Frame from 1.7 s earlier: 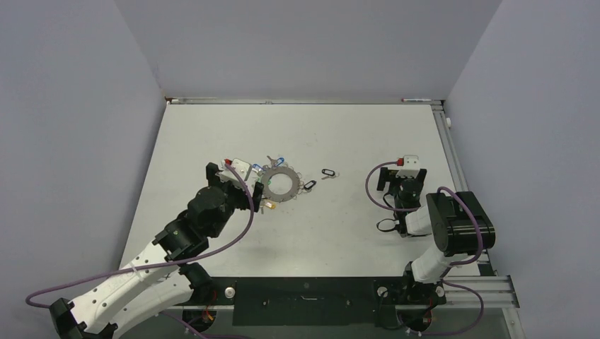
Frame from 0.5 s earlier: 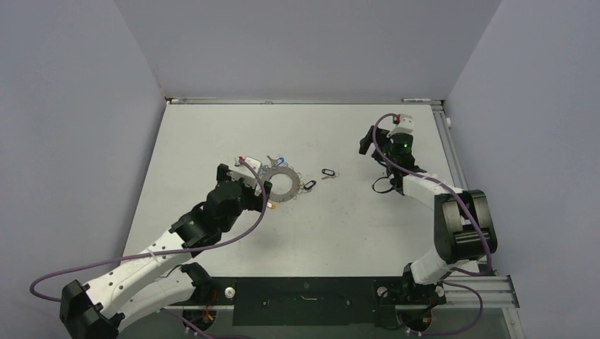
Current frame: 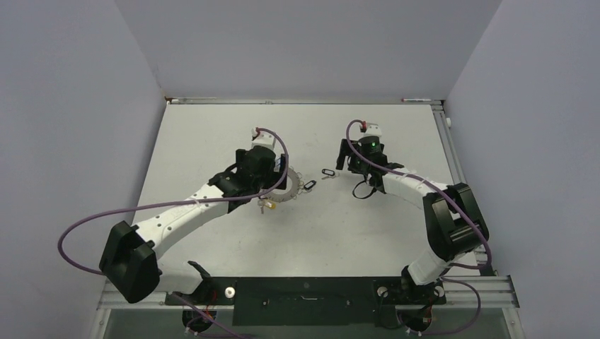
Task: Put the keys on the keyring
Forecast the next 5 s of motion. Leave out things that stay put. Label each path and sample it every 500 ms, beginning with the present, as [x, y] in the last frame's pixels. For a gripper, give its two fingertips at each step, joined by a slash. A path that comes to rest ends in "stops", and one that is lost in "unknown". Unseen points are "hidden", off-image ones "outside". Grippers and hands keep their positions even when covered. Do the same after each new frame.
large metal keyring disc with tagged keys: [280, 184] [280, 184] [280, 184] [279, 185] [278, 186] [272, 194] [269, 199] stops
key with blue tag: [277, 161] hidden hidden hidden [275, 161] hidden hidden hidden hidden hidden [285, 177]
robot's left gripper: [252, 171]/[281, 176] [279, 164]/[303, 165] [286, 174]/[305, 176] [289, 181]/[303, 182] [281, 191]/[294, 192] [270, 199]/[288, 201] [277, 194]/[288, 195] [281, 197]/[288, 198] [284, 198]/[285, 198] [285, 198]/[286, 198] [281, 194]/[283, 194]
robot's right gripper: [339, 161]/[363, 163] [349, 162]/[375, 165] [352, 168]/[378, 170] [352, 171]/[378, 173] [347, 174]/[373, 175] [344, 175]/[370, 175] [343, 176]/[369, 175] [341, 176]/[367, 175] [340, 178]/[366, 176] [339, 179]/[365, 177] [335, 179]/[361, 177]

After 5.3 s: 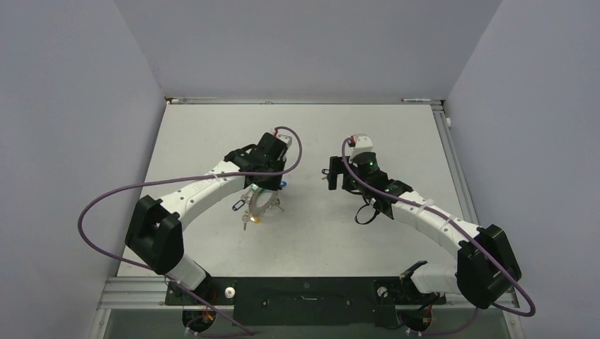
large metal keyring disc with tagged keys: [262, 199] [281, 204] [303, 223] stops
key with blue tag: [282, 185] [285, 192] [295, 194] stops
robot's left gripper: [275, 186]/[277, 187] [279, 179]/[281, 179] [282, 173]/[284, 174] [261, 205]/[274, 208] [270, 221]/[279, 222] [279, 222]/[286, 223] [274, 210]/[288, 213] [271, 202]/[282, 204] [273, 207]/[280, 209] [277, 210]/[284, 211] [281, 209]/[287, 211]
robot's right gripper: [328, 177]/[353, 173] [314, 177]/[336, 170] [312, 174]/[333, 162] [302, 206]/[323, 195] [302, 221]/[323, 210] [303, 220]/[323, 209] [304, 218]/[325, 207] [297, 216]/[316, 207] [294, 220]/[312, 213] stops

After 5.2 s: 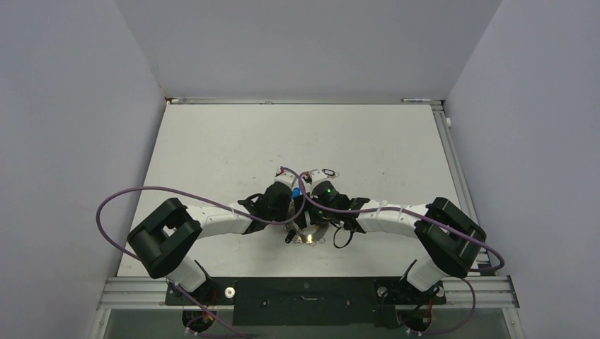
large metal keyring disc with tagged keys: [303, 223] [304, 222] [303, 222] [300, 222] [300, 222] [300, 222] [298, 221] [295, 220] [289, 217] stops
robot's left gripper: [282, 209]/[286, 210] [284, 208]/[285, 209] [277, 213]/[279, 214] [269, 207]/[271, 208] [256, 192]/[261, 193] [229, 192]/[240, 194] [230, 192]/[240, 194] [229, 192]/[240, 194] [230, 192]/[240, 194] [228, 191]/[238, 193] [216, 187]/[226, 188]
robot's right gripper: [295, 219]/[314, 212] [297, 219]/[316, 212] [299, 213]/[317, 205] [298, 212]/[316, 203] [279, 205]/[295, 194] [269, 220]/[280, 210] [268, 219]/[280, 209] [267, 217]/[278, 206] [264, 211]/[273, 201] [263, 211]/[273, 201] [259, 209]/[268, 198]

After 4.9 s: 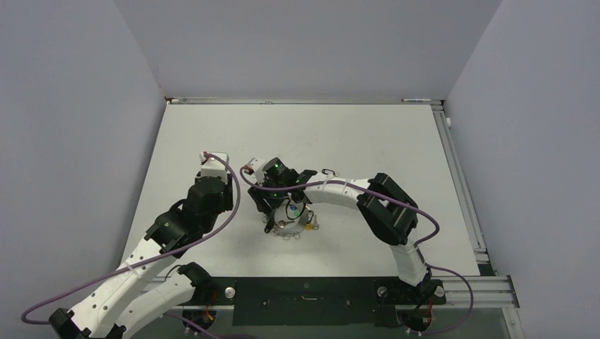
large metal keyring disc with tagged keys: [289, 216] [290, 216] [291, 216] [292, 216] [292, 216] [292, 216] [292, 216] [292, 216] [291, 217] [290, 221] [293, 228]
key with blue tag: hidden hidden hidden [295, 188] [295, 188] [295, 188] [295, 188] [295, 188] [295, 188] [297, 191] [301, 206]
robot's right gripper: [260, 209]/[269, 198] [261, 210]/[270, 199] [267, 208]/[273, 198] [273, 205]/[277, 195] [277, 206]/[278, 198] [274, 207]/[275, 198] [273, 205]/[274, 197] [276, 206]/[276, 201] [276, 206]/[276, 203] [275, 205]/[275, 203] [280, 210]/[280, 208]

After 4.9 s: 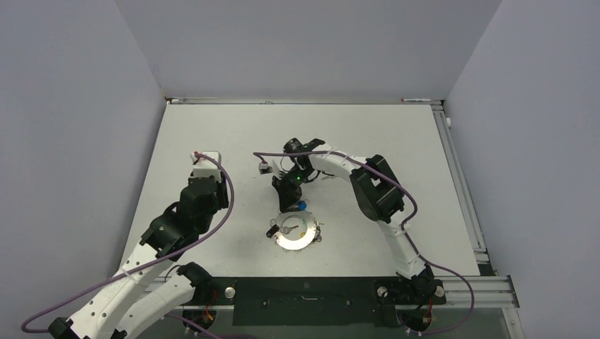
large metal keyring disc with tagged keys: [295, 230] [279, 215] [272, 209] [269, 210] [272, 219] [270, 218] [268, 218] [265, 222] stops
robot's left gripper: [213, 185]/[223, 185] [216, 184]/[226, 185] [226, 183]/[240, 188] [251, 190]/[265, 208] [271, 196]/[273, 200] [273, 198]/[275, 204] [272, 199]/[273, 202] [273, 205]/[274, 208] [273, 205]/[274, 208] [269, 209]/[271, 212] [271, 212]/[273, 215]
robot's right gripper: [281, 211]/[281, 210] [271, 194]/[272, 193] [267, 184]/[267, 182] [274, 186]/[273, 184] [275, 197]/[274, 194] [273, 194]/[272, 191] [273, 196]/[271, 187] [279, 191]/[278, 172] [278, 205]/[279, 185] [282, 210]/[282, 193] [276, 218]/[276, 209]

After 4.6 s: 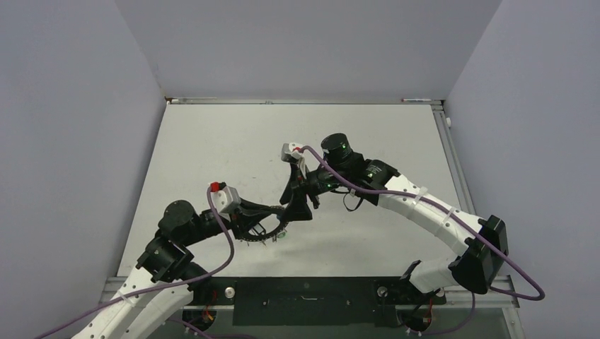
robot's right gripper: [280, 219]/[280, 202] [276, 218]/[276, 209] [274, 232]/[272, 213] [272, 227]/[271, 220] [279, 232]/[276, 211] [277, 218]/[275, 199] [272, 220]/[272, 208] [279, 203]/[279, 190] [274, 210]/[274, 198] [273, 215]/[273, 204] [273, 216]/[274, 205]

